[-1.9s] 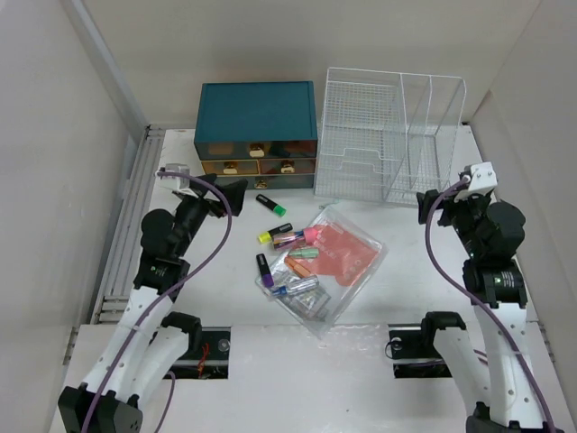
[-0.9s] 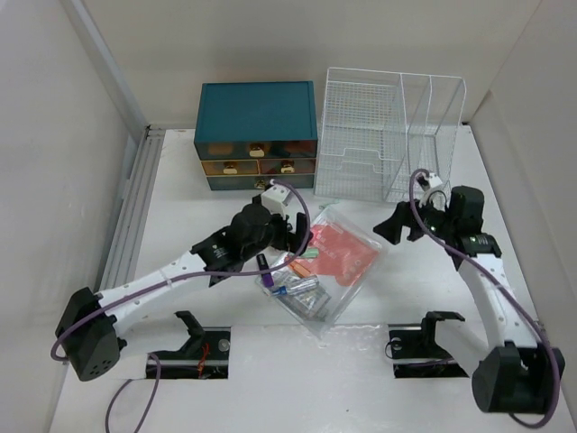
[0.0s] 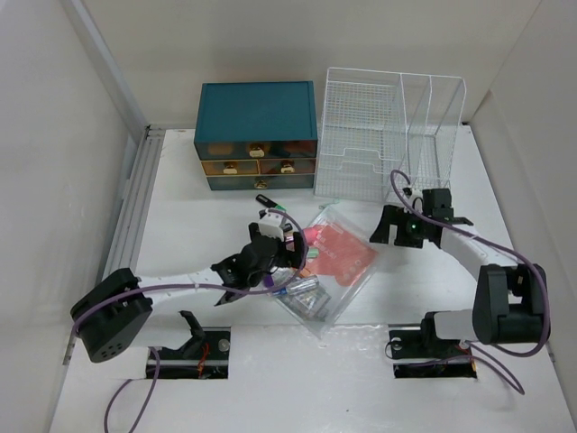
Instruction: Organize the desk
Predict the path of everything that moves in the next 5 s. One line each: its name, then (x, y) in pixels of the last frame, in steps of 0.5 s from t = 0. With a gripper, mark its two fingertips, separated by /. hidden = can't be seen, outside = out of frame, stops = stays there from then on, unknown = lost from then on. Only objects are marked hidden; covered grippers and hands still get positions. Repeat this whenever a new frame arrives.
clear pouch with red booklet: (322, 269) (322, 269) (325, 269) (326, 272) (331, 267) (346, 245) (361, 206) (363, 178) (385, 134) (450, 76) (440, 89)
pink-capped clear tube: (295, 238) (295, 238) (301, 238) (302, 239) (301, 238) (293, 233) (287, 231) stops
clear spray bottle with blue cap: (295, 287) (295, 287) (296, 283) (291, 283) (293, 283) (311, 281) (323, 301) (326, 297) (324, 284) stops
black highlighter with yellow cap: (275, 233) (275, 233) (273, 231) (273, 231) (273, 231) (271, 226) (269, 219) (269, 216) hidden (269, 216) (269, 216)
black highlighter with purple cap: (264, 270) (264, 270) hidden hidden hidden hidden hidden hidden (282, 260) stops
robot's left gripper: (277, 238)/(307, 246) (278, 251)/(306, 260) (287, 252)/(310, 261) (288, 251)/(310, 259) (288, 248)/(311, 256) (295, 247)/(319, 257) (293, 245)/(316, 256) (292, 243)/(316, 255) (284, 222)/(310, 236) (279, 219)/(306, 233) (273, 216)/(303, 230)
robot's right gripper: (370, 239)/(392, 242) (359, 242)/(380, 244) (351, 246)/(372, 247) (351, 254)/(358, 254) (354, 251)/(354, 251) (368, 226)/(368, 226) (381, 194)/(381, 194) (381, 171)/(381, 171) (422, 138)/(422, 138) (489, 92)/(489, 92) (481, 89)/(481, 89)

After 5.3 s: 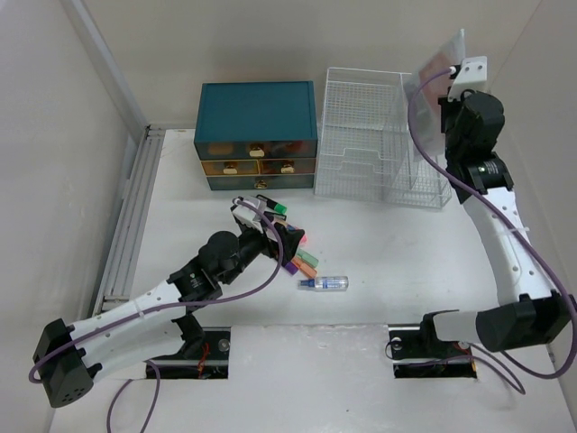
clear pouch with red booklet: (435, 97) (425, 112) (415, 124) (413, 120) stops
robot's left gripper: (272, 216)/(302, 230) (272, 216)/(302, 229) (271, 215)/(301, 229) (269, 214)/(299, 227) (254, 185)/(274, 184) (248, 176)/(264, 174) (244, 166)/(263, 162) (246, 160)/(266, 156) (250, 161)/(269, 157) (247, 154)/(266, 151) (251, 155)/(268, 153)
robot's right gripper: (462, 101)/(462, 101) (435, 116)/(435, 116) (418, 119)/(434, 115) (408, 106)/(446, 95) (329, 192)/(344, 171) (309, 216)/(322, 194) (302, 231)/(316, 210) (296, 227)/(310, 207) stops

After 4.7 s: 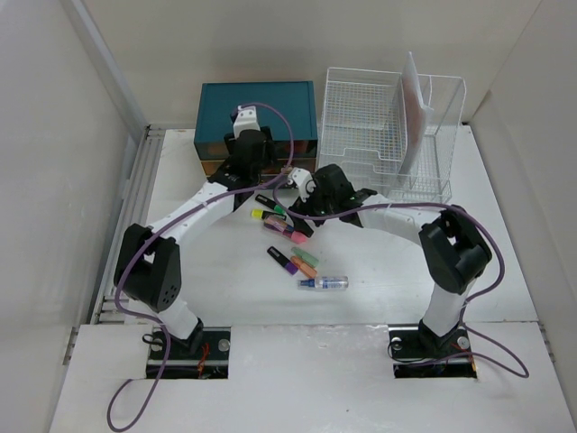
pink-capped clear tube: (285, 230) (285, 230) (285, 230) (284, 231) (283, 232) (291, 234) (305, 233) (308, 237) (302, 235) (302, 232) (306, 235)
wide smoky transparent drawer: (256, 148) (256, 148) (256, 148) (256, 148) (255, 149) (255, 155) (254, 161) (253, 164) stops
robot's left gripper: (247, 151)/(267, 148) (251, 155)/(265, 153) (251, 155)/(263, 153) (251, 155)/(263, 154) (250, 157)/(262, 155) (251, 164)/(263, 162) (250, 172)/(263, 171) (249, 177)/(262, 175) stops
robot's right gripper: (294, 228)/(308, 208) (293, 229)/(306, 209) (286, 236)/(297, 216) (286, 240)/(294, 225) (286, 238)/(291, 228) (292, 239)/(297, 230) (305, 234)/(310, 224) (311, 241)/(316, 231) (305, 239)/(309, 230) (302, 242)/(308, 230) (307, 250)/(312, 239)

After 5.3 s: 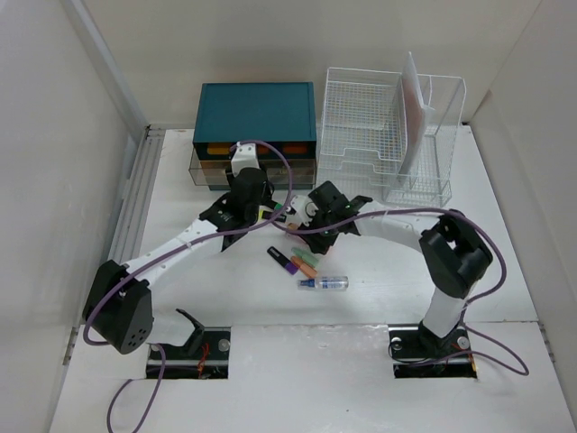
pink-capped clear tube: (308, 237) (317, 216) (329, 192) (307, 156) (296, 138) (287, 152) (289, 177) (292, 164) (292, 149) stops
wide smoky transparent drawer: (252, 168) (252, 170) (252, 171) (252, 172) (252, 172) (252, 172) (253, 171) (255, 164) (257, 154) (257, 149) (256, 148)
robot's left gripper: (248, 182)/(261, 180) (248, 185)/(261, 183) (249, 187)/(262, 186) (248, 189)/(261, 187) (248, 189)/(261, 187) (248, 189)/(261, 188) (249, 189)/(261, 188) (252, 175)/(265, 174) (252, 164)/(264, 162) (251, 158)/(264, 156) (239, 159)/(266, 155)
robot's right gripper: (313, 250)/(318, 239) (322, 237)/(328, 225) (334, 208)/(343, 194) (314, 164)/(323, 151) (300, 154)/(307, 140) (291, 163)/(297, 150) (287, 163)/(297, 143) (340, 113)/(349, 105) (334, 191)/(338, 184) (336, 193)/(340, 184) (337, 197)/(342, 185)

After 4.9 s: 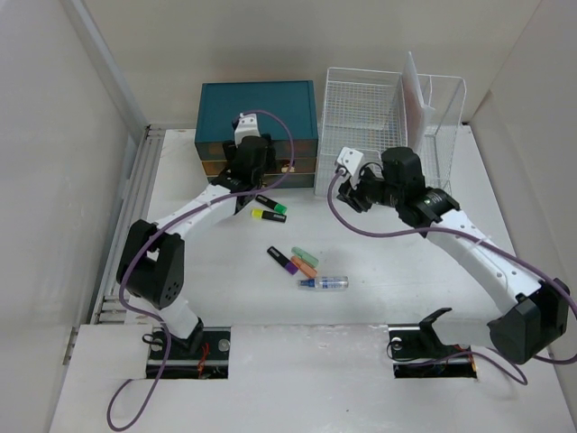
clear spray bottle with blue cap: (324, 283) (324, 283) (324, 283) (324, 283) (324, 282) (324, 278) (321, 271) (323, 248) (335, 232) stops
robot's left gripper: (242, 158)/(265, 155) (237, 168)/(269, 164) (228, 195)/(260, 190) (226, 203)/(257, 197) (225, 200)/(256, 193) (224, 200)/(253, 193) (221, 179)/(248, 170) (212, 181)/(237, 173) (216, 180)/(237, 175) (220, 176)/(238, 171) (223, 174)/(241, 169)
robot's right gripper: (337, 195)/(342, 186) (333, 227)/(336, 204) (329, 273)/(320, 252) (327, 293)/(322, 277) (323, 288)/(322, 273) (323, 287)/(322, 277) (321, 281)/(321, 271) (316, 255)/(316, 245) (332, 236)/(334, 226) stops

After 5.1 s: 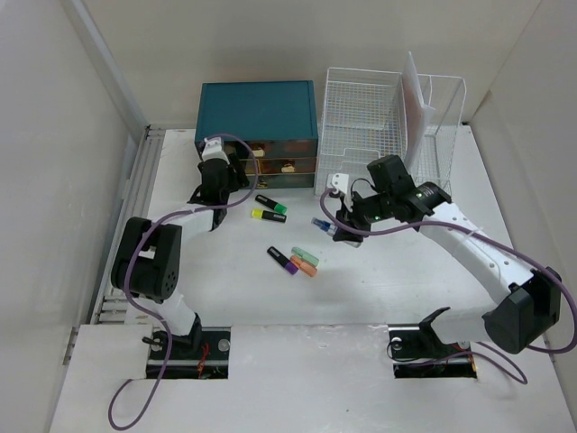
clear spray bottle with blue cap: (336, 232) (337, 232) (337, 232) (337, 233) (338, 233) (338, 233) (338, 235) (338, 234) (328, 220) (296, 197) (265, 175)
robot's left gripper: (224, 175)/(241, 170) (231, 175)/(239, 173) (221, 168)/(238, 163) (223, 171)/(237, 167) (222, 172)/(238, 169) (221, 172)/(237, 169) (223, 169)/(235, 167) (224, 170)/(235, 167) (221, 181)/(232, 178) (222, 188)/(233, 185) (222, 191)/(233, 188)
robot's right gripper: (333, 237)/(334, 227) (334, 237)/(335, 227) (334, 238)/(335, 229) (334, 238)/(335, 229) (334, 238)/(336, 228) (334, 238)/(335, 228) (335, 240)/(336, 230) (335, 240)/(336, 231) (324, 224)/(325, 215) (287, 191)/(289, 184) (262, 182)/(262, 174)

